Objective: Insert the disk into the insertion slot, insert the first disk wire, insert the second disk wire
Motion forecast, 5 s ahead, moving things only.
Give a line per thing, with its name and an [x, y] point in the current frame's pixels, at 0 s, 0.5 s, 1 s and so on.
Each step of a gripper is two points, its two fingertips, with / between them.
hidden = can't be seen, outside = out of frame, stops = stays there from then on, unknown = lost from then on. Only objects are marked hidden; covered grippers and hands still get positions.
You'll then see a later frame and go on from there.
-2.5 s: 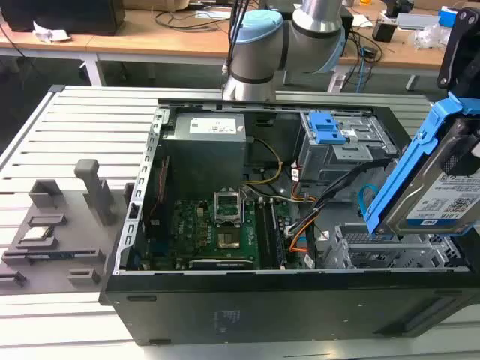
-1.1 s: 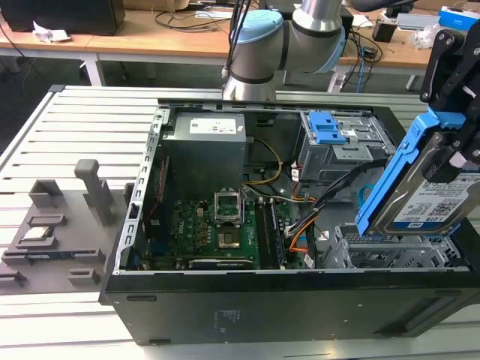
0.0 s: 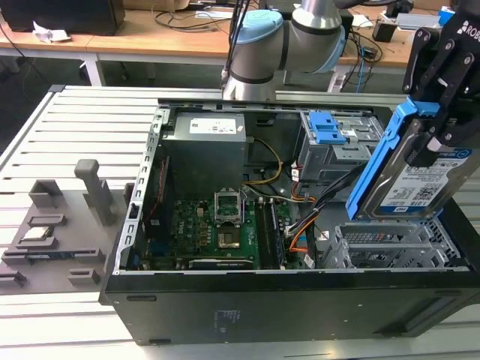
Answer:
hard disk in blue caddy: [417, 163] [415, 167] [414, 173] [415, 181] [413, 185] [410, 189] [409, 193] [407, 195] [405, 198] [403, 201] [401, 204]
black two-finger gripper: [418, 164]/[415, 156] [416, 168]/[413, 160] [415, 174]/[412, 167] [416, 182]/[413, 175] [414, 187]/[411, 179] [411, 192]/[408, 184] [409, 195]/[406, 188] [407, 198]/[404, 191] [405, 201]/[402, 194] [402, 205]/[399, 197] [400, 208]/[397, 200]

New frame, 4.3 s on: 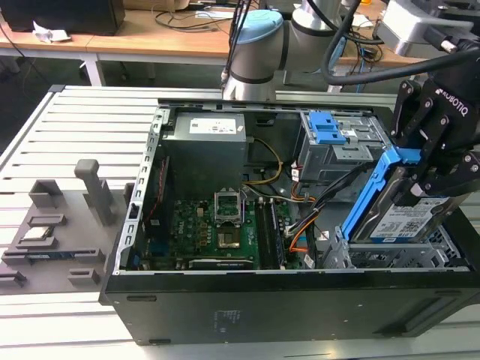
hard disk in blue caddy: [404, 200] [402, 203] [400, 206] [398, 209] [389, 226] [379, 242] [376, 249] stops
black two-finger gripper: [403, 203]/[401, 196] [401, 206]/[398, 199] [398, 210]/[395, 202] [396, 213]/[393, 205] [394, 210]/[391, 203] [393, 207]/[390, 201] [392, 206]/[389, 200] [393, 206]/[390, 200] [396, 206]/[393, 200] [403, 203]/[400, 197] [414, 198]/[410, 193]

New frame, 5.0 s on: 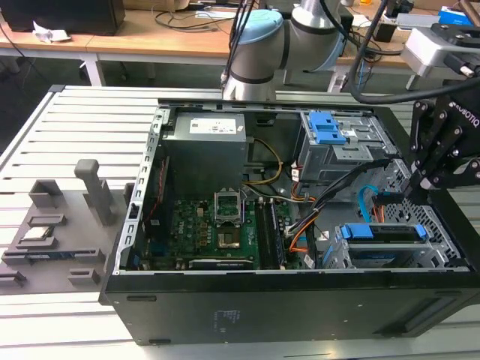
black two-finger gripper: [414, 198]/[410, 193] [412, 189]/[408, 184] [410, 185]/[406, 178] [411, 188]/[405, 178] [412, 190]/[403, 178] [412, 193]/[402, 177] [410, 199]/[399, 182] [406, 205]/[395, 188] [401, 209]/[391, 192] [400, 208]/[392, 195] [396, 206]/[394, 201]

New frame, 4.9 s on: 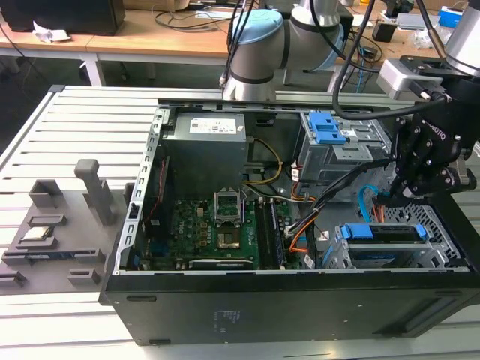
multicoloured power cable with black connector: [383, 207] [383, 207] [384, 208] [385, 211] [387, 214] [388, 217] stops
black two-finger gripper: [396, 205]/[394, 200] [396, 207]/[394, 202] [397, 210]/[395, 205] [399, 216]/[397, 211] [401, 221]/[398, 216] [402, 227]/[400, 222] [403, 230]/[400, 225] stops

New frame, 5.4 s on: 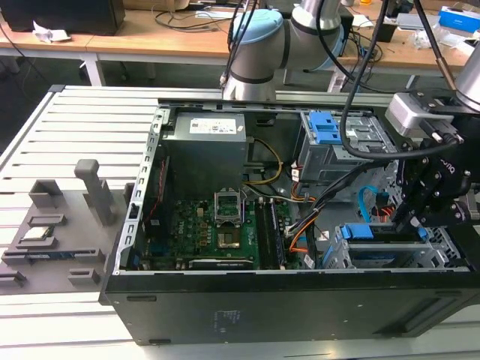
black two-finger gripper: [402, 234]/[400, 229] [413, 217]/[410, 212] [420, 208]/[416, 202] [423, 203]/[419, 197] [422, 204]/[416, 194] [422, 204]/[413, 191] [421, 204]/[409, 188] [396, 203]/[388, 188] [385, 205]/[379, 192] [382, 207]/[378, 198] [381, 207]/[378, 200]

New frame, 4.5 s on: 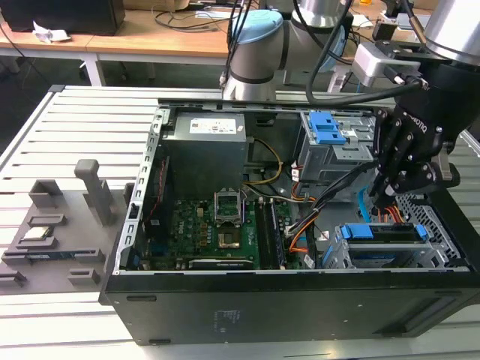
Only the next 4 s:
black two-finger gripper: [382, 207]/[378, 198] [381, 207]/[378, 200] [382, 210]/[380, 204] [384, 217]/[381, 211] [386, 223]/[383, 218] [387, 229]/[385, 223] stops

